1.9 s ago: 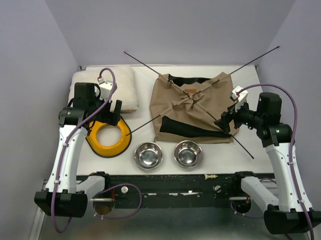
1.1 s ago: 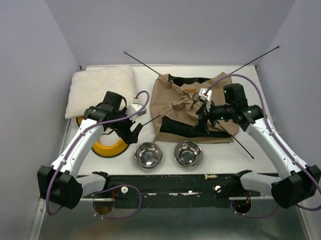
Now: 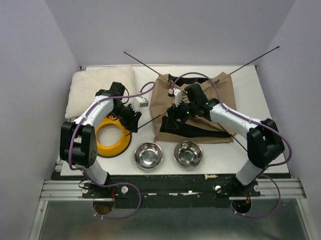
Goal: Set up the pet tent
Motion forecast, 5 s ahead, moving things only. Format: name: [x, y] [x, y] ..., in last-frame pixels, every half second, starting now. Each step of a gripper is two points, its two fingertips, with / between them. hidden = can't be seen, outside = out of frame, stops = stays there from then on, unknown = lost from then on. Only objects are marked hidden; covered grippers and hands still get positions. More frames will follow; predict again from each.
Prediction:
tan fabric pet tent with black poles: [193, 107] [193, 107] [193, 106] [192, 106] [190, 107] [186, 109] [182, 106] [183, 100] [185, 102] [188, 105] [190, 106]
robot's left gripper: [136, 127]/[138, 131] [138, 136]/[138, 136] [146, 134]/[146, 134] [141, 126]/[141, 126] [133, 119]/[133, 119] [132, 118]/[132, 118] [127, 112]/[127, 112] [144, 110]/[144, 110] stops
robot's right gripper: [166, 127]/[173, 119] [163, 126]/[169, 120] [164, 123]/[164, 123] [162, 116]/[165, 109] [199, 91]/[207, 80] [193, 104]/[196, 100] [185, 98]/[185, 98] [185, 91]/[188, 86] [190, 97]/[193, 84] [154, 108]/[151, 95] [144, 109]/[142, 102]

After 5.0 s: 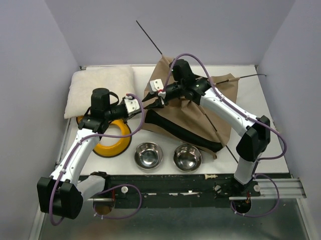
tan fabric pet tent with black poles: [190, 106] [190, 106] [195, 104] [197, 99] [197, 98] [198, 100] [196, 101] [194, 103] stops
robot's left gripper: [144, 110]/[144, 110] [144, 110]/[144, 110] [127, 103]/[132, 109] [130, 111]/[138, 123] [142, 109]/[146, 117] [144, 114]/[144, 114] [144, 112]/[144, 112] [144, 115]/[144, 115] stops
robot's right gripper: [144, 109]/[142, 102] [144, 109]/[144, 108] [149, 99]/[149, 99] [153, 91]/[153, 91] [153, 91]/[153, 91] [158, 96]/[158, 96] [163, 106]/[163, 106] [159, 108]/[159, 108] stops

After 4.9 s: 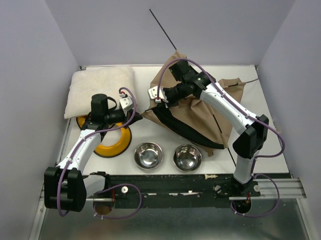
tan fabric pet tent with black poles: [194, 104] [194, 105] [194, 106] [195, 107] [195, 109] [195, 109] [196, 109] [199, 109] [201, 110] [202, 112] [200, 114]
robot's left gripper: [144, 117]/[144, 117] [143, 117]/[143, 117] [144, 118]/[144, 118] [145, 116]/[146, 118] [148, 114]/[150, 117] [145, 117]/[146, 120] [147, 119]/[147, 119] [149, 117]/[149, 117] [152, 115]/[152, 115] [155, 119]/[155, 119] [154, 114]/[155, 117]
robot's right gripper: [158, 106]/[158, 106] [158, 107]/[158, 107] [157, 109]/[157, 109] [157, 110]/[157, 110] [156, 112]/[156, 112] [157, 114]/[157, 114] [157, 114]/[157, 114] [159, 114]/[159, 114] [162, 111]/[162, 111] [164, 115]/[164, 115] [161, 119]/[161, 119]

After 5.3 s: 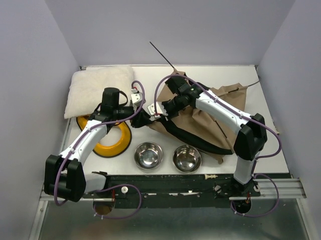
tan fabric pet tent with black poles: [198, 115] [198, 113] [199, 112] [195, 112] [194, 112] [195, 112] [195, 111] [194, 111] [189, 110] stops
robot's left gripper: [151, 116]/[153, 122] [155, 117]/[156, 121] [158, 117]/[158, 117] [154, 117]/[154, 117] [152, 114]/[154, 117] [160, 111]/[161, 114] [160, 110]/[161, 112] [161, 112]/[161, 112] [152, 109]/[152, 109] stops
robot's right gripper: [161, 118]/[161, 118] [160, 116]/[160, 116] [160, 115]/[160, 115] [167, 111]/[167, 109] [171, 108]/[171, 108] [171, 108]/[171, 108] [172, 108]/[172, 108] [173, 107]/[173, 107] [185, 103]/[184, 95] [202, 93]/[201, 84] [204, 97]/[204, 96]

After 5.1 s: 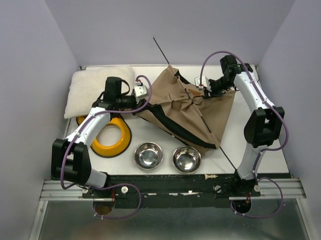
tan fabric pet tent with black poles: [188, 109] [189, 108] [189, 105] [188, 102] [188, 90] [189, 76] [197, 61] [209, 36] [202, 25] [194, 15] [188, 21]
robot's left gripper: [151, 106]/[151, 106] [153, 101]/[153, 101] [153, 102]/[153, 102] [153, 99]/[153, 99] [146, 59]/[157, 77] [138, 40]/[154, 57] [130, 44]/[148, 58] [149, 53]/[161, 66] [148, 54]/[160, 68] [111, 16]/[128, 24] [125, 38]/[138, 46]
robot's right gripper: [206, 97]/[206, 97] [211, 94]/[210, 86] [199, 95]/[198, 88] [199, 94]/[199, 94] [204, 77]/[204, 77] [209, 69]/[209, 69] [222, 55]/[222, 55] [230, 30]/[230, 30] [239, 35]/[239, 35] outside [212, 3]/[212, 3]

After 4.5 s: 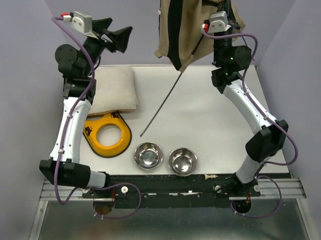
tan fabric pet tent with black poles: [195, 15] [188, 21] [181, 26] [177, 32] [176, 34] [173, 34] [170, 32] [166, 33] [161, 34] [158, 34] [155, 35]
robot's left gripper: [113, 18]/[131, 26] [124, 36]/[137, 44] [132, 52]/[143, 59] [142, 52]/[152, 63] [156, 57]/[163, 72] [156, 60]/[163, 74] [148, 54]/[155, 65] [168, 31]/[170, 44] [180, 42]/[180, 49] [172, 41]/[173, 48] [191, 46]/[189, 56]
robot's right gripper: outside [214, 0]/[214, 0] [191, 23]/[198, 20] [208, 44]/[223, 30] [234, 71]/[241, 61] [226, 72]/[229, 66] [224, 70]/[224, 70] [214, 74]/[214, 74] [213, 76]/[213, 76] [213, 75]/[213, 75] [207, 78]/[207, 78]

